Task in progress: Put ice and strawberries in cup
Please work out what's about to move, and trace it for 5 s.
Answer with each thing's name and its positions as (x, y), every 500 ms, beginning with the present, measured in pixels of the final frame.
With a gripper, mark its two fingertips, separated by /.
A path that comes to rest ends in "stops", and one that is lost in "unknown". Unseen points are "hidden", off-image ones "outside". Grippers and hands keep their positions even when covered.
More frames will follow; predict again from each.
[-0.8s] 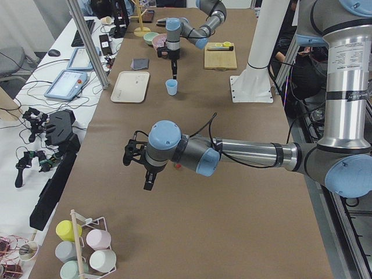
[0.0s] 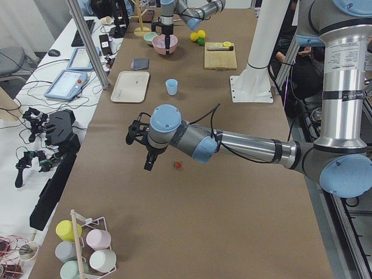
left gripper: (147, 170)/(149, 164) (157, 166)/(159, 160) (167, 162)/(169, 156) (170, 166)/(172, 160) (173, 171)/(176, 164) (174, 170)/(176, 164) (171, 164)/(173, 159) (169, 158)/(170, 155) (163, 136)/(163, 134) (168, 95)/(168, 93) (171, 81)/(171, 79)
right gripper: (167, 55)/(167, 52) (169, 45)/(169, 43) (170, 35)/(170, 33) stops

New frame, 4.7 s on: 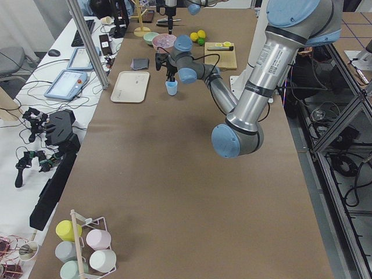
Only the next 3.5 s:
left gripper: (171, 81)/(171, 79) (171, 82)/(171, 80) (171, 83)/(172, 80) (171, 84)/(172, 81) (157, 99)/(159, 95) (142, 115)/(145, 112) (139, 152)/(142, 147) (143, 202)/(145, 194)

